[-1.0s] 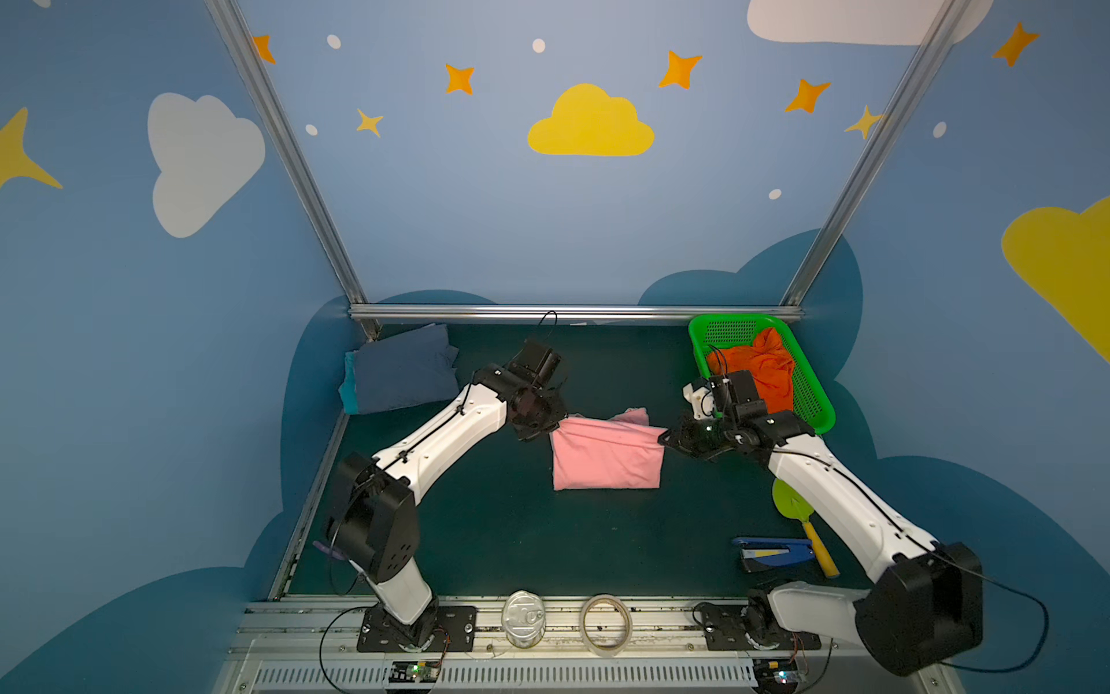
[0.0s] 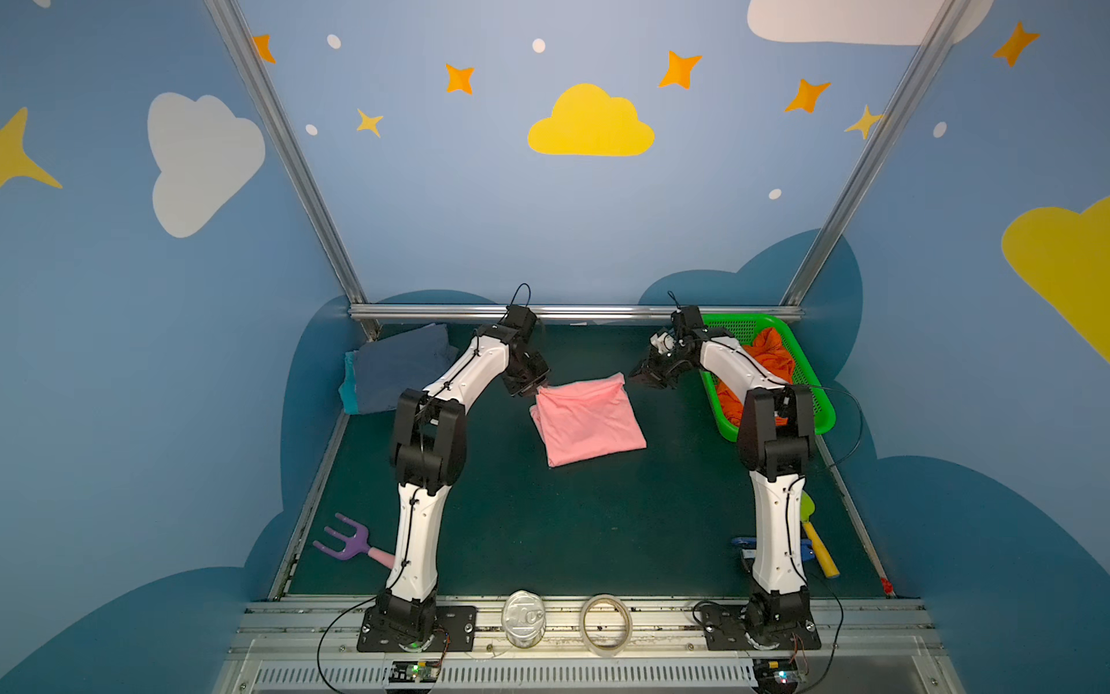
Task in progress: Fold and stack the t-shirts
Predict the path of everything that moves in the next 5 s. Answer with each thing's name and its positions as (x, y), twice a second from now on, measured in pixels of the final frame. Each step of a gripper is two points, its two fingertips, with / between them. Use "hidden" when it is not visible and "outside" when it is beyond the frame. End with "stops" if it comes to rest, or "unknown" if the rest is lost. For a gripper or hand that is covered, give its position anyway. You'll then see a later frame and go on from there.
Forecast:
pink t-shirt: (588, 420) (588, 418) (589, 418) (556, 399) (500, 372) (456, 359) (427, 356) (421, 361) stops
robot's left gripper: (538, 390)/(545, 385) (512, 413)/(536, 400) (532, 435)/(552, 425) (529, 396)/(529, 395) (464, 338)/(465, 337) (420, 340)/(420, 340) (389, 335)/(389, 334) (358, 353)/(376, 334) (371, 365)/(391, 348) (406, 384)/(447, 359) (394, 448)/(435, 424)
robot's right gripper: (629, 376)/(636, 381) (644, 377)/(653, 382) (653, 402)/(662, 406) (651, 411)/(660, 415) (632, 426)/(641, 429) (623, 433)/(631, 436) (614, 435)/(622, 438) (610, 437)/(617, 440) (606, 438)/(613, 440) (658, 403)/(673, 404) (709, 428)/(753, 432)

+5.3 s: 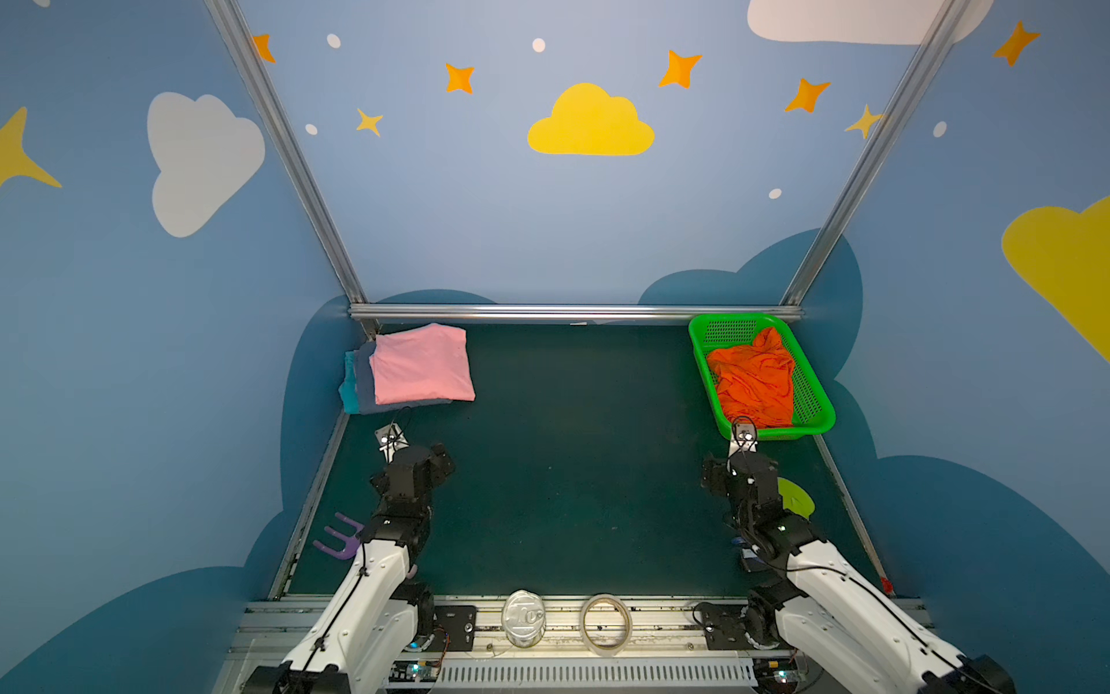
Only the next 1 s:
robot's left gripper: (394, 465)/(436, 445) (400, 436)/(441, 420) (417, 430)/(457, 421)
robot's right gripper: (711, 454)/(754, 456) (715, 432)/(755, 437) (703, 435)/(740, 437)

